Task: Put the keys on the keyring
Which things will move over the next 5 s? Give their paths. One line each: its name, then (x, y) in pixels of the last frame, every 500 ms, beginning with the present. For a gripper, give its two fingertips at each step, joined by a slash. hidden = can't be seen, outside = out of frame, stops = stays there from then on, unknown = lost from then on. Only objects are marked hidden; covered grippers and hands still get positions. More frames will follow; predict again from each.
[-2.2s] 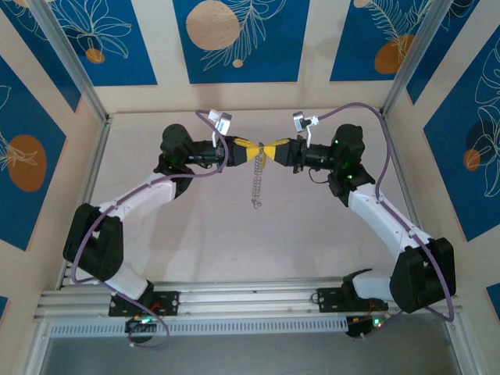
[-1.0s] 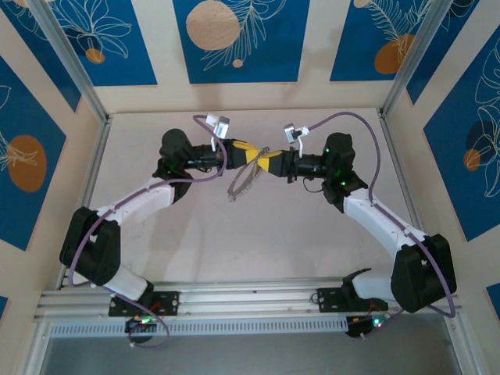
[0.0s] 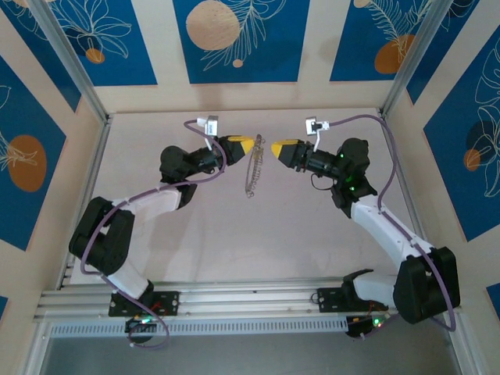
metal plate with keyrings: (255, 166) (257, 165) (257, 166) (261, 162) (267, 158) (267, 163) (265, 168) stops
robot's left gripper: (253, 141)/(253, 141) (253, 140)/(253, 140) (253, 140)/(253, 140) (255, 138)/(255, 142) (249, 131)/(252, 138) (253, 128)/(256, 138) (255, 139)/(257, 146) (256, 143)/(257, 147) (258, 147)/(258, 147) (261, 149)/(261, 149) (259, 141)/(259, 141)
robot's right gripper: (276, 136)/(279, 135) (262, 133)/(265, 132) (261, 133)/(261, 132) (267, 131)/(267, 131) (273, 121)/(273, 121) (272, 133)/(272, 133) (266, 136)/(266, 136) (264, 138)/(264, 137) (264, 138)/(264, 137) (288, 133)/(293, 132) (278, 144)/(284, 141)

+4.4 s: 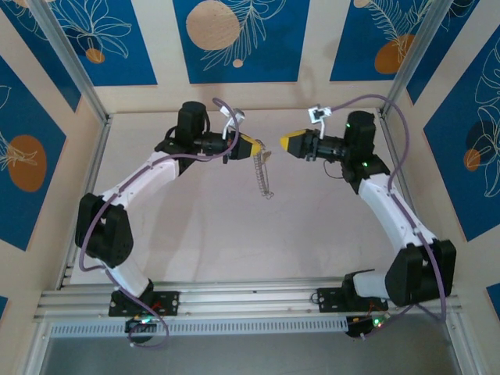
metal plate with keyrings: (262, 169) (262, 167) (261, 165) (260, 164) (260, 165) (258, 165) (257, 165) (249, 163) (256, 165) stops
yellow key: (266, 156) (267, 153) (267, 150) (267, 151) (265, 153) (263, 154) (256, 158) (252, 158) (260, 153) stops
robot's right gripper: (283, 133)/(287, 131) (279, 144)/(286, 142) (267, 148)/(274, 145) (266, 146)/(269, 143) (267, 146)/(267, 146) (259, 153)/(260, 153) (258, 152)/(258, 152) (250, 153)/(251, 153) (274, 156)/(278, 153) (273, 137)/(277, 135) (266, 134)/(269, 133)

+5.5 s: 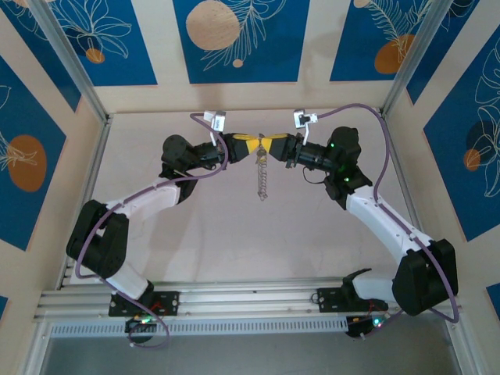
robot's left gripper: (259, 142)/(259, 142) (259, 139)/(259, 141) (251, 134)/(253, 140) (252, 140)/(253, 148) (253, 144)/(254, 150) (255, 144)/(255, 149) (257, 147)/(257, 150) (257, 149)/(257, 149) (258, 149)/(258, 149) (257, 141)/(257, 141) (258, 142)/(258, 142)
robot's right gripper: (267, 131)/(267, 131) (266, 128)/(267, 128) (271, 130)/(272, 130) (266, 136)/(267, 136) (262, 141)/(262, 141) (260, 142)/(260, 142) (260, 142)/(260, 142) (259, 142)/(259, 142) (281, 136)/(284, 134) (273, 156)/(278, 153) (261, 152)/(267, 148)

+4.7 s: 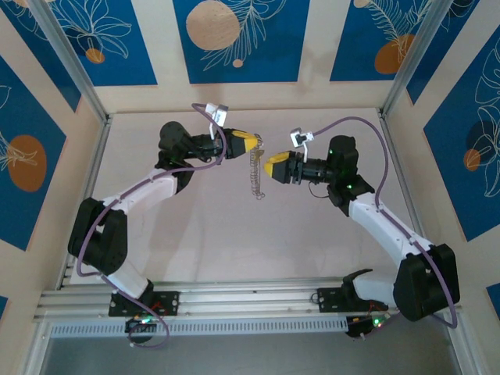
metal plate with keyrings: (256, 167) (257, 166) (258, 168) (258, 167) (260, 167) (262, 173) (260, 174) (258, 170) (260, 171) (264, 174) (262, 166)
yellow key: (260, 154) (258, 158) (256, 161) (265, 156) (265, 153) (265, 154) (269, 153) (269, 153) (269, 151) (270, 149) (270, 146)
robot's right gripper: (267, 156)/(272, 153) (259, 153)/(263, 149) (261, 151)/(261, 151) (269, 148)/(270, 148) (269, 145)/(270, 145) (268, 148)/(268, 148) (276, 145)/(276, 145) (271, 147)/(271, 146) (273, 143)/(274, 143) stops

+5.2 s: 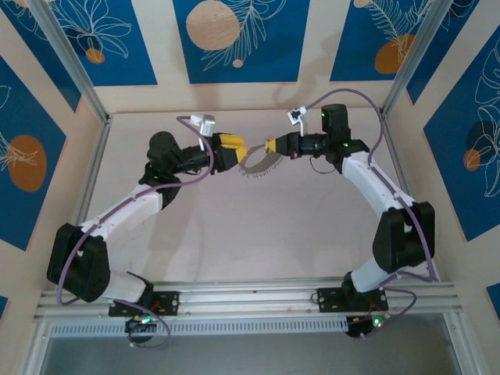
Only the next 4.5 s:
metal plate with keyrings: (260, 160) (262, 149) (255, 167) (253, 172) (252, 174) stops
yellow key: (269, 145) (264, 145) (256, 179) (251, 191) (246, 195) (242, 199) (238, 202) stops
robot's left gripper: (243, 141)/(246, 149) (237, 147)/(241, 154) (237, 151)/(241, 158) (237, 152)/(242, 159) (238, 151)/(242, 157) (220, 147)/(236, 158) (161, 159)/(190, 164) (147, 183)/(174, 185) (152, 176)/(178, 179) (152, 176)/(178, 179)
robot's right gripper: (274, 140)/(274, 140) (269, 141)/(269, 141) (262, 176)/(262, 176) (256, 187)/(256, 187) (241, 202)/(249, 205) (278, 164)/(295, 171) (334, 154)/(356, 168) (338, 175)/(363, 184) (323, 174)/(348, 177) (322, 174)/(347, 176)

